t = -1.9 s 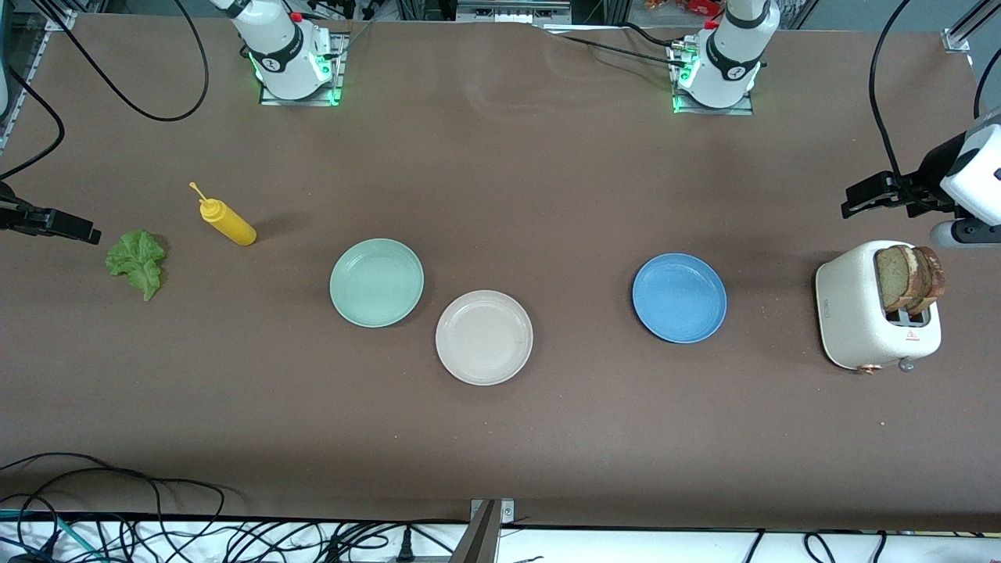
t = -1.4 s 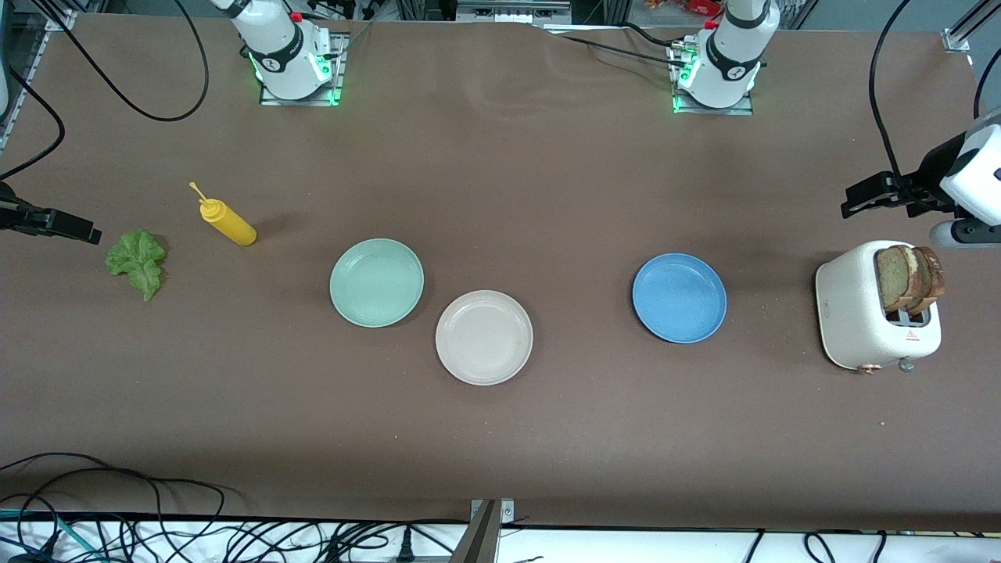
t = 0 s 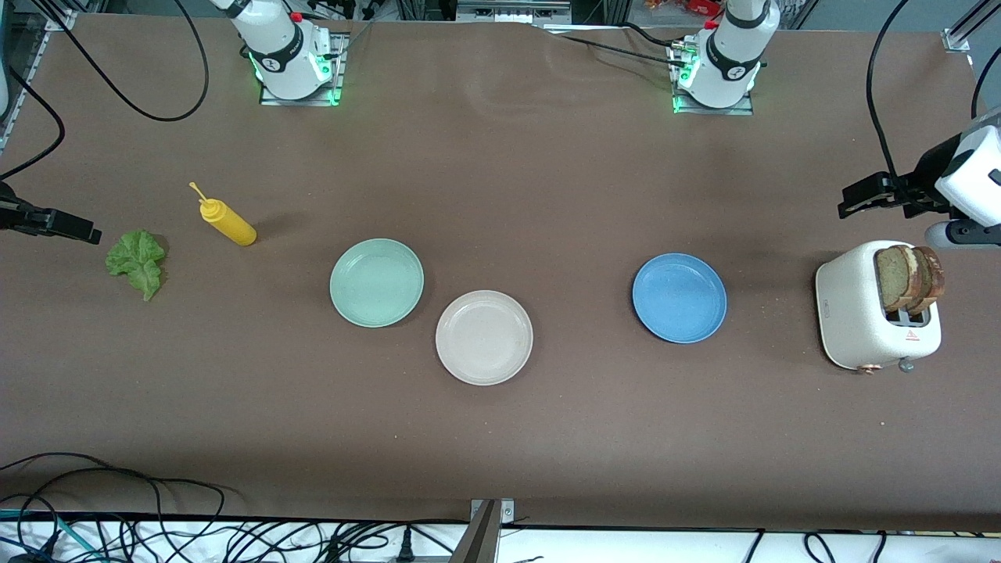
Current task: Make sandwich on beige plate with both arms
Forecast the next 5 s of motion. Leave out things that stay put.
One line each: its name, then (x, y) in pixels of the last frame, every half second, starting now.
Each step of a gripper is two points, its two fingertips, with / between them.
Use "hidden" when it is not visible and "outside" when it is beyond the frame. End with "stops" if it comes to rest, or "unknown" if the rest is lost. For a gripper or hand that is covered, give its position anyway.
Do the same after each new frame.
robot's left gripper: (842, 212)/(901, 211) (841, 212)/(901, 211) (841, 212)/(901, 211) (841, 212)/(901, 211) (841, 212)/(901, 211) (840, 212)/(900, 212) (837, 251)/(888, 245) (858, 273)/(911, 268) (881, 276)/(934, 275) (876, 281)/(927, 281) (874, 280)/(924, 279)

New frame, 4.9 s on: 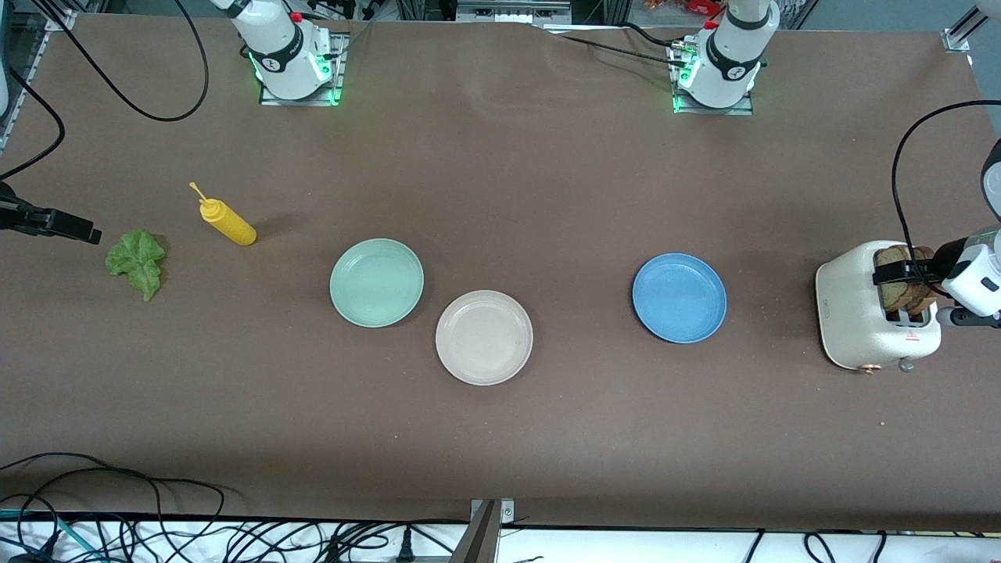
slice of bread: (895, 280) (895, 280) (895, 278) (896, 274) (871, 263) (711, 265) (578, 270) (518, 291) (475, 311) (468, 322) (467, 324)
robot's left gripper: (876, 279)/(926, 279) (871, 279)/(916, 278) (887, 277)/(897, 277) (898, 271)/(906, 271) (885, 256)/(890, 257) (717, 255)/(720, 257) (587, 266)/(590, 268) (515, 282)/(519, 283) (481, 310)/(484, 311) (475, 316)/(478, 316) (474, 316)/(480, 317)
robot's right gripper: (39, 229)/(95, 238) (39, 229)/(95, 238) (39, 229)/(95, 238) (39, 229)/(95, 238) (39, 229)/(95, 238) (39, 229)/(95, 238) (39, 229)/(96, 238) (30, 226)/(85, 236) (54, 240)/(108, 249) (89, 251)/(136, 254) (98, 255)/(142, 252)

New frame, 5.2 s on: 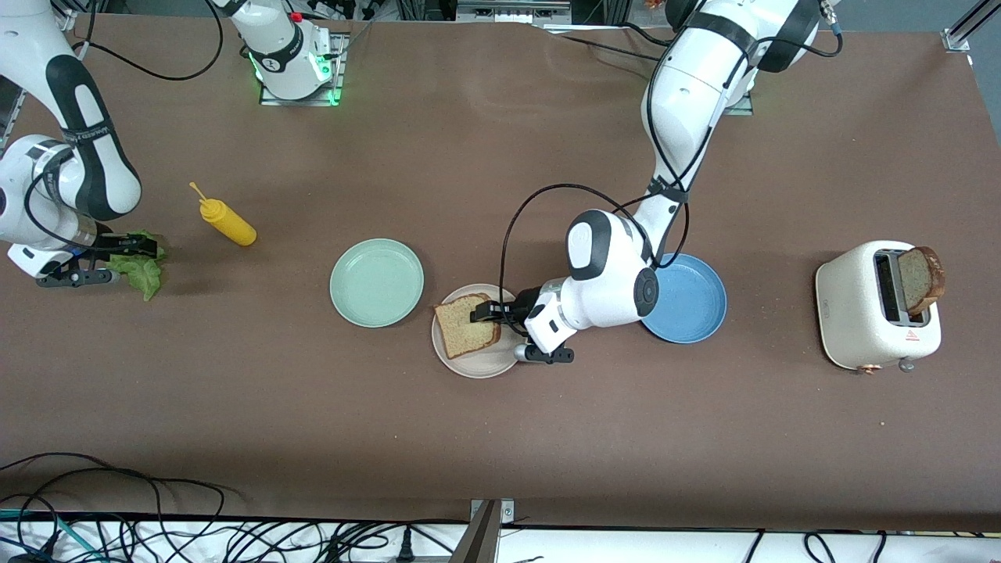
green lettuce leaf: (136, 261) (136, 261) (126, 261) (116, 261) (102, 257) (146, 249) (262, 259) (376, 277) (446, 297) (478, 305) (486, 310)
robot's left gripper: (470, 316)/(487, 318) (482, 319)/(517, 327) (531, 315)/(569, 327) (619, 313)/(661, 324) (765, 309)/(816, 314) (846, 307)/(904, 306) (898, 297)/(958, 298) (905, 295)/(965, 296) (914, 294)/(974, 293) stops
robot's right gripper: (107, 257)/(150, 254) (114, 255)/(154, 253) (129, 254)/(144, 254) (127, 257)/(129, 257) (96, 251)/(98, 251) (153, 243)/(156, 244) (285, 253)/(287, 255) (377, 292)/(378, 294) (447, 307)/(447, 309) (475, 315)/(475, 317) (484, 321)/(484, 323)

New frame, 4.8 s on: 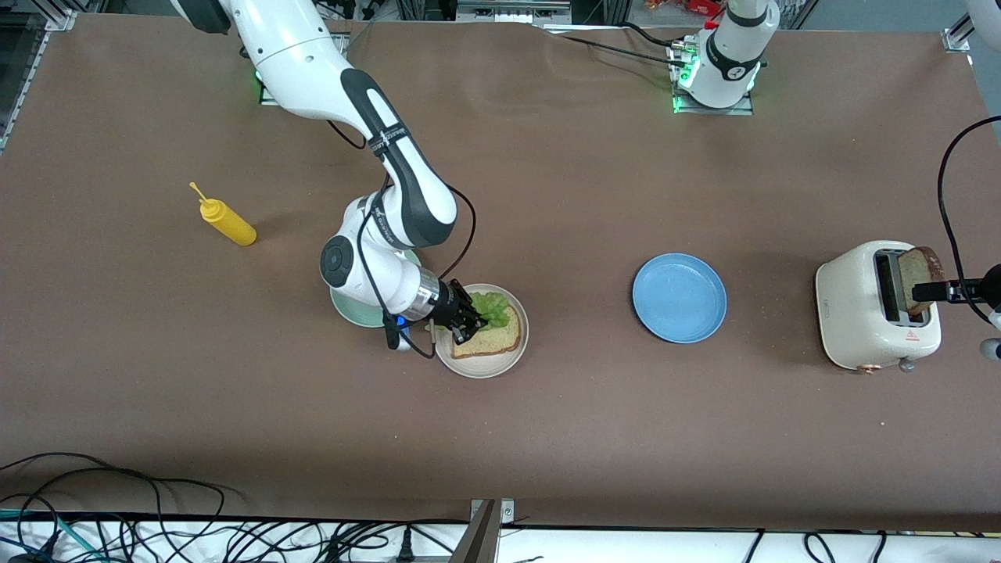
robot's right gripper: (482, 321)/(483, 323) (482, 321)/(483, 323) (484, 302)/(492, 331) (456, 297)/(471, 335) (343, 263)/(372, 300) (187, 236)/(238, 257) (116, 245)/(175, 251) (97, 251)/(157, 250) (122, 256)/(181, 252) (90, 256)/(151, 250) (84, 253)/(145, 249)

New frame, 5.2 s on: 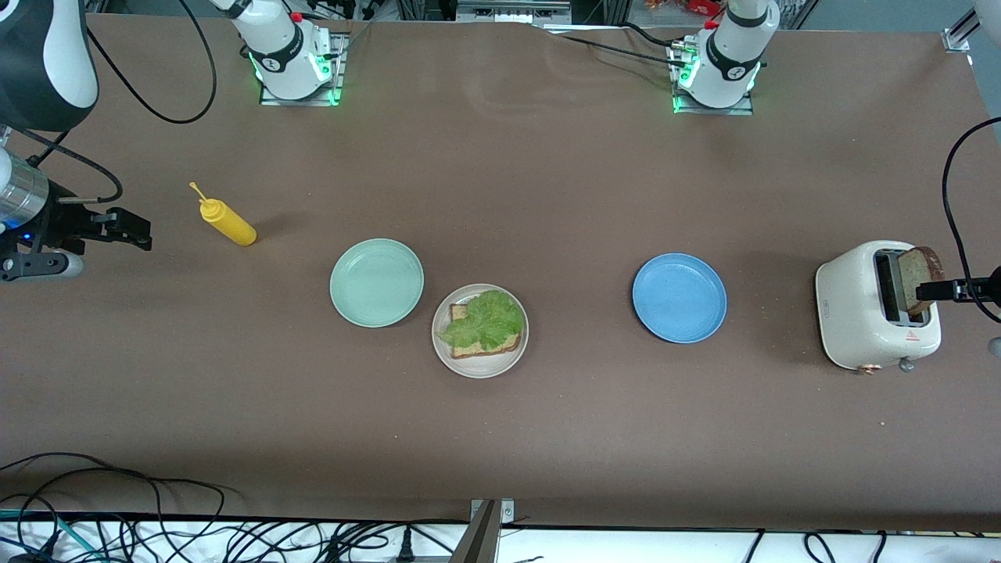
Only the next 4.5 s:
robot's right gripper: (84, 249)/(145, 245) (69, 244)/(132, 242) (55, 231)/(118, 231) (55, 230)/(118, 230) (65, 236)/(126, 240) (71, 233)/(131, 238) (41, 232)/(101, 225) (83, 228)/(114, 194) (134, 223)/(148, 180) (179, 232)/(187, 191)

